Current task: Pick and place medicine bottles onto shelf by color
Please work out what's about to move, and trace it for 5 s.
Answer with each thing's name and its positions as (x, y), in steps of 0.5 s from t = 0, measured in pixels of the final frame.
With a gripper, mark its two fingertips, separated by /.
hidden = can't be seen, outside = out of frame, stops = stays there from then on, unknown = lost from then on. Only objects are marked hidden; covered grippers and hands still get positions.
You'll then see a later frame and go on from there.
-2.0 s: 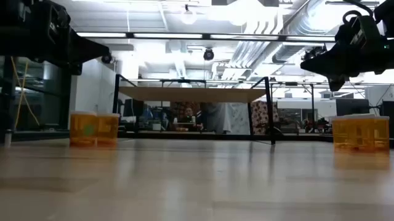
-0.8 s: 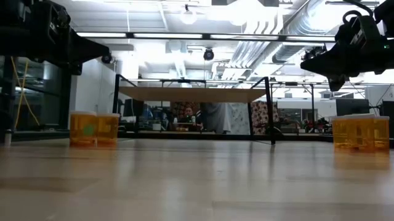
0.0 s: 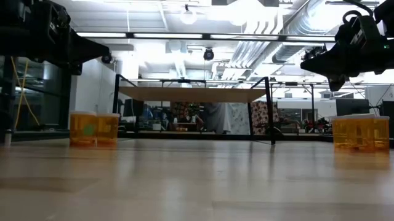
amber pill bottle with green label: (83, 129) (83, 129) (83, 129) (83, 129) (83, 129) (83, 129) (83, 129) (83, 129) (82, 129) (78, 129) (75, 128)
robot's left gripper: (109, 51)/(109, 51) (109, 51)/(109, 51) (109, 51)/(109, 51) (109, 51)/(109, 51) (109, 51)/(109, 51) (109, 50)/(109, 50) (112, 33)/(112, 29) (118, 51)/(114, 38) (99, 105)/(87, 107) (92, 120)/(79, 125) (85, 123)/(72, 125)

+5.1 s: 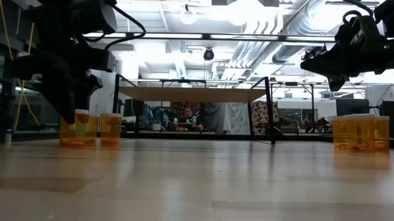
amber pill bottle with green label: (74, 128) (71, 124) (126, 45) (132, 57) (138, 70) (142, 78) stops
robot's left gripper: (84, 123)/(73, 125) (83, 119)/(72, 117) (136, 45)/(133, 37) (148, 61)/(151, 59) (140, 76)/(146, 75) (140, 76)/(148, 75) (150, 53)/(159, 51) (154, 11)/outside (124, 6)/outside (123, 11)/outside (123, 12)/outside
robot's right gripper: (300, 67)/(300, 67) (300, 68)/(300, 68) (300, 67)/(300, 67) (300, 67)/(300, 67) (300, 67)/(300, 67) (300, 67)/(300, 67) (300, 67)/(300, 67) (300, 67)/(300, 67) (300, 61)/(300, 61) (299, 35)/(298, 40) (330, 81)/(331, 82)

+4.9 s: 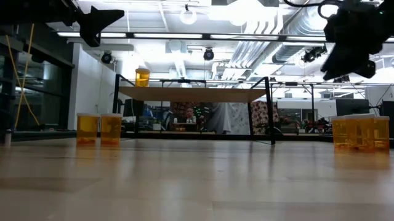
amber pill bottle with white cap: (360, 133) (360, 133) (360, 133) (360, 133) (360, 133) (357, 133) (355, 133) stops
robot's right gripper: (323, 76)/(325, 81) (358, 92)/(358, 92) (336, 74)/(336, 74) (369, 104)/(369, 104) (363, 110)/(363, 110) (363, 116)/(363, 116) (353, 110)/(353, 110) (344, 108)/(344, 108) (347, 117)/(347, 117) (345, 109)/(345, 109) (360, 121)/(360, 121)

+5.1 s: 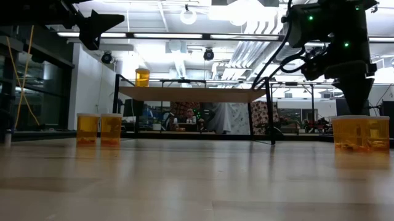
amber pill bottle with white cap: (353, 133) (350, 133) (347, 133) (344, 133) (342, 133) (340, 133) (339, 132) (340, 132) (302, 103) (248, 45) (247, 72)
robot's right gripper: (359, 121)/(359, 121) (338, 96)/(338, 96) (330, 84)/(335, 87) (339, 102)/(348, 100) (350, 120)/(358, 116) (331, 121)/(341, 119) (335, 126)/(343, 123) (337, 127)/(343, 124) (299, 89)/(302, 96) (247, 41)/(252, 45) (244, 73)/(249, 72)

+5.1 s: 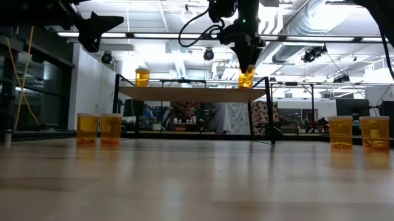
robot's left gripper: (123, 18)/outside (123, 18)/outside (123, 19)/outside (123, 19)/outside (123, 19)/outside (125, 29)/(117, 12) (110, 70)/(116, 62) (86, 109)/(95, 107) (86, 117)/(96, 117) (84, 122)/(93, 123) (85, 122)/(92, 123)
robot's right gripper: (244, 73)/(249, 73) (246, 75)/(252, 75) (244, 75)/(250, 75) (238, 55)/(247, 56) (258, 14)/(260, 33) (275, 6)/(266, 31) (270, 22)/(263, 46) stops

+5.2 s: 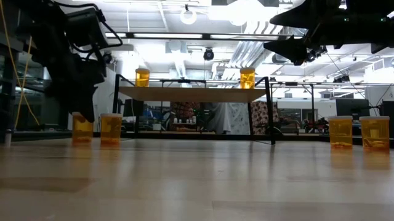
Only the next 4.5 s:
amber pill bottle with white cap: (83, 127) (105, 72) (139, 54) (137, 73) (140, 74) (143, 76) stops
robot's left gripper: (85, 121)/(92, 121) (108, 69)/(113, 64) (141, 53)/(145, 50) (138, 70)/(142, 70) (144, 70)/(149, 69) (143, 70)/(149, 69) (143, 66)/(150, 64) (146, 42)/(152, 34) (117, 65)/(120, 55) (107, 90)/(110, 86)

